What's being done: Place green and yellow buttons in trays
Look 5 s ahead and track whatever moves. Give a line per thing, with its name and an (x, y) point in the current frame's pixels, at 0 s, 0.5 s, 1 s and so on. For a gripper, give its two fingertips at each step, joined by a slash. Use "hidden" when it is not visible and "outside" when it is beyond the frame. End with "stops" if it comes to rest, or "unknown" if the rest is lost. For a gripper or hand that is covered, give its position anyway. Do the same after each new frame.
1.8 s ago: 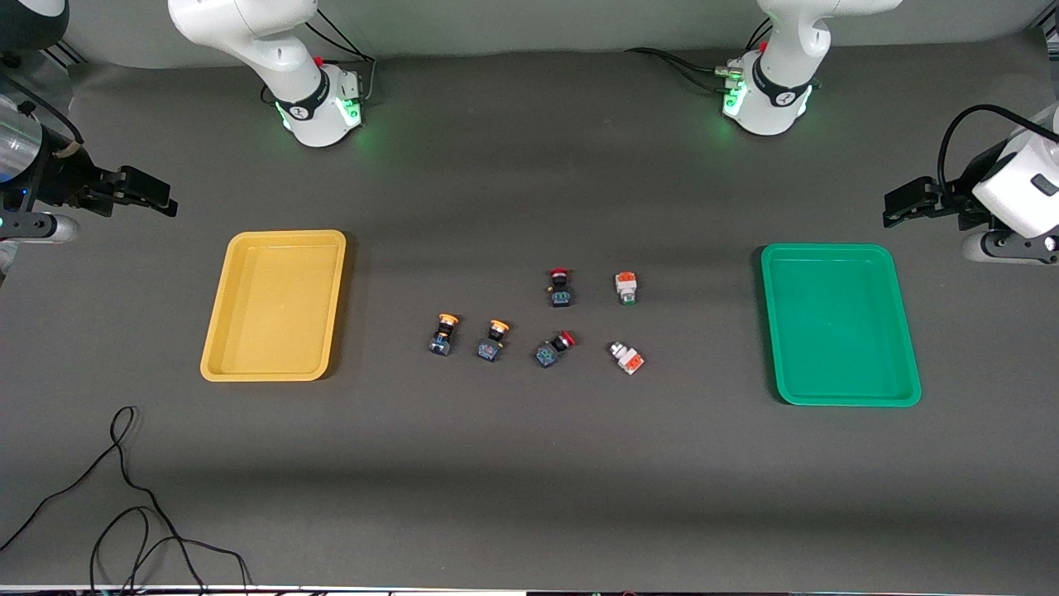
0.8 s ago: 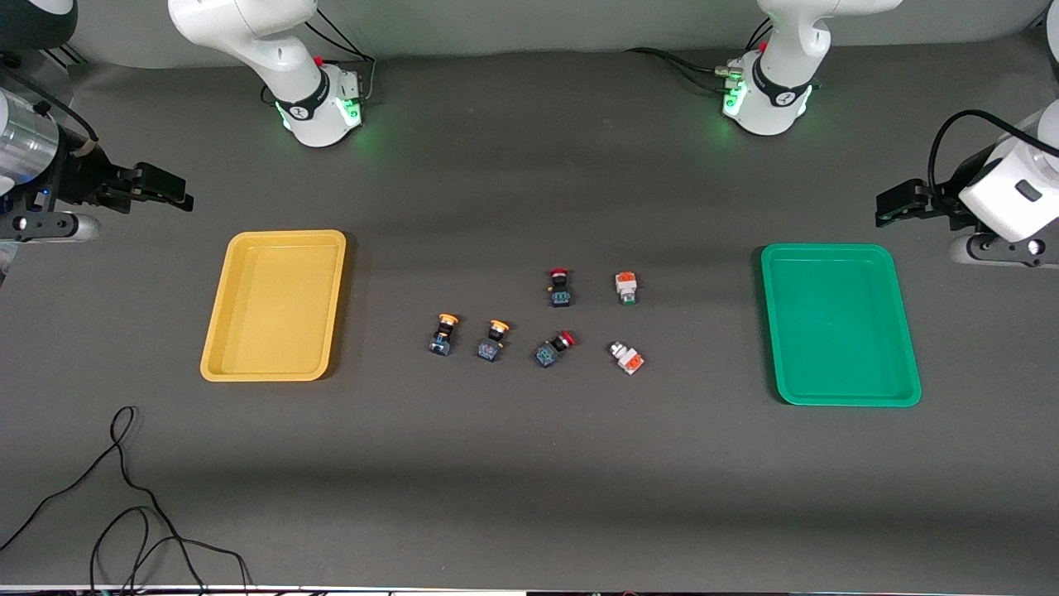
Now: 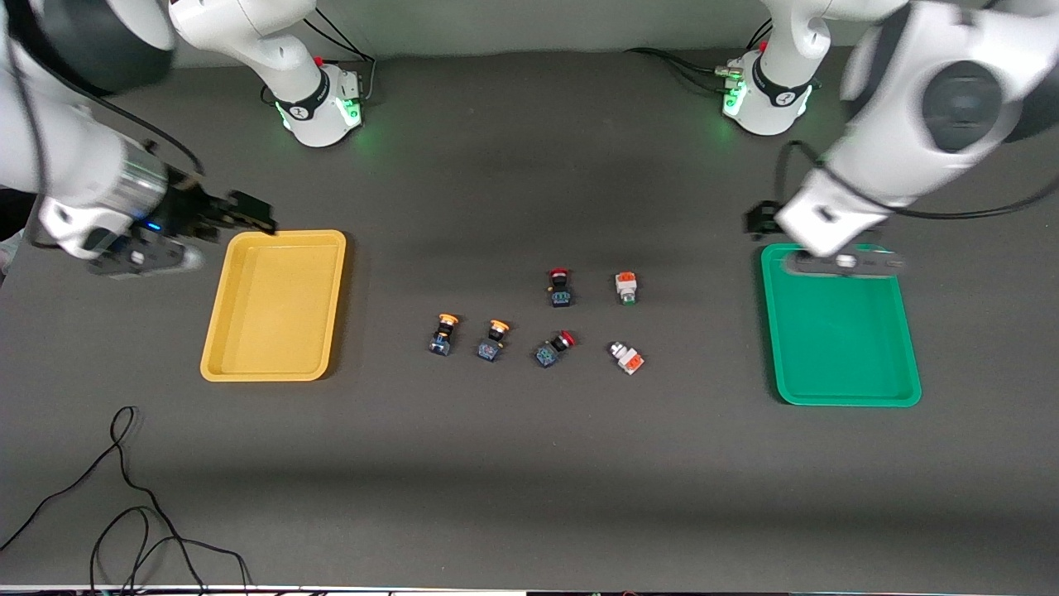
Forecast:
yellow-capped black button: (444, 334) (444, 334) (444, 334) (451, 333) (386, 318) (298, 298) (221, 281) (247, 291) (262, 296) (265, 296) hidden
white-bodied green button: (625, 286) (625, 286) (625, 286) (625, 286) hidden hidden hidden (696, 288) (844, 302) (888, 319) (876, 319)
robot's left gripper: (756, 235)/(817, 237) (641, 213)/(698, 210) (611, 218)/(663, 215) (605, 255)/(649, 253) (603, 274)/(644, 271) (616, 281)/(636, 280) (632, 294)/(651, 290) (680, 286)/(702, 280) (830, 288)/(853, 283) (873, 309)/(895, 308) (863, 311)/(882, 311)
robot's right gripper: (222, 238)/(276, 231) (342, 298)/(393, 297) (395, 333)/(440, 334) (421, 340)/(460, 343) (438, 344)/(452, 347) (313, 331)/(330, 332) (219, 290)/(233, 289) (247, 298)/(260, 297) (245, 300)/(269, 299) (244, 303)/(280, 299) (329, 338)/(370, 335)

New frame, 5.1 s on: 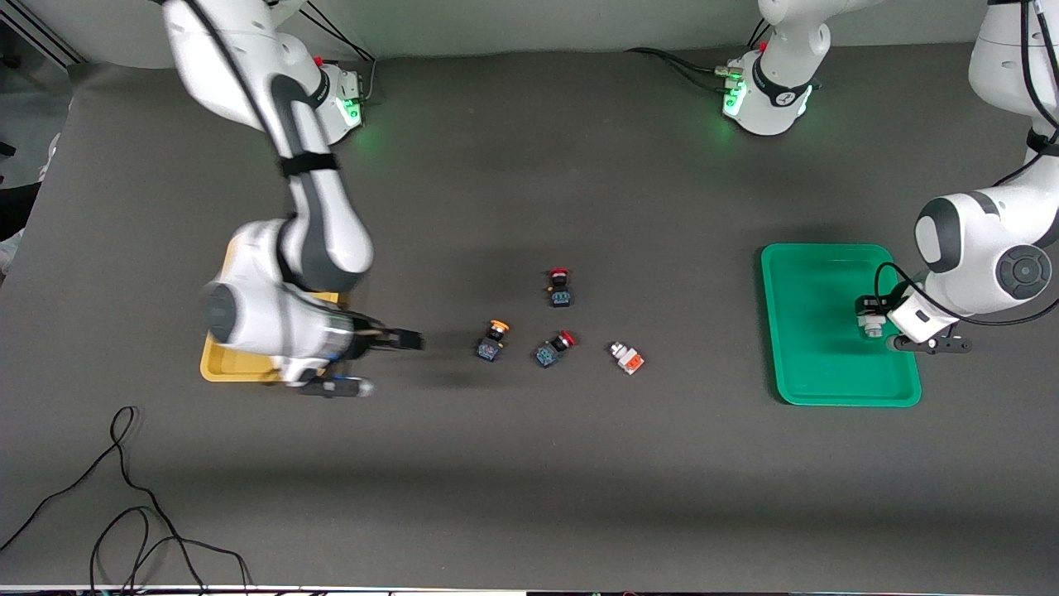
yellow-capped black button: (493, 339) (493, 339) (495, 340) (471, 343) (413, 340) (355, 328) (296, 315) stops
white-bodied green button: (625, 356) (625, 356) (625, 356) (625, 356) (626, 356) (627, 357) (628, 357) (629, 358) (665, 331) (778, 299) (820, 303)
robot's left gripper: (861, 311)/(886, 312) (890, 302)/(941, 303) (858, 314)/(911, 311) (688, 336)/(736, 319) (635, 346)/(672, 313) (619, 366)/(650, 335) (624, 374)/(649, 349) (622, 371)/(635, 357) (665, 353)/(684, 341) (769, 317)/(792, 312) (818, 319)/(839, 317)
robot's right gripper: (378, 344)/(418, 344) (453, 346)/(492, 355) (477, 350)/(511, 360) (482, 356)/(499, 361) (368, 360)/(386, 363) (265, 333)/(281, 333) (275, 325)/(290, 324) (280, 326)/(296, 326) (262, 337)/(294, 334) (254, 347)/(293, 343) (198, 327)/(247, 317)

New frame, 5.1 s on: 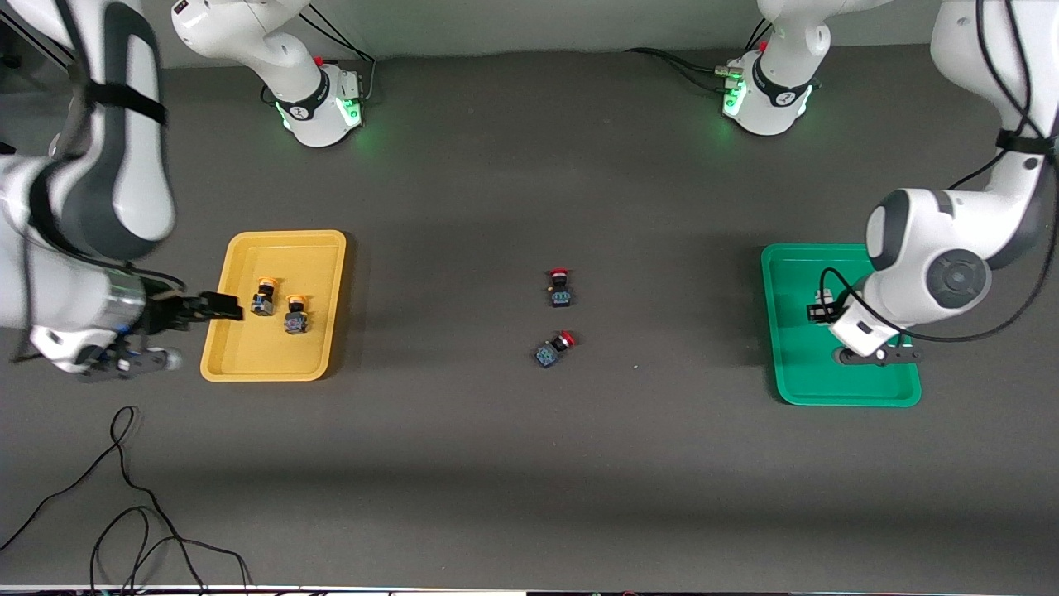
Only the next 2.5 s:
robot's left gripper: (816, 319)/(836, 318) (810, 320)/(840, 319) (845, 317)/(897, 315) (892, 264)/(954, 262) (881, 224)/(948, 227) (878, 216)/(947, 220)
robot's right gripper: (187, 323)/(237, 314) (153, 273)/(206, 269) (94, 228)/(149, 229) (106, 235)/(163, 235) (115, 233)/(173, 232) (105, 230)/(163, 232)

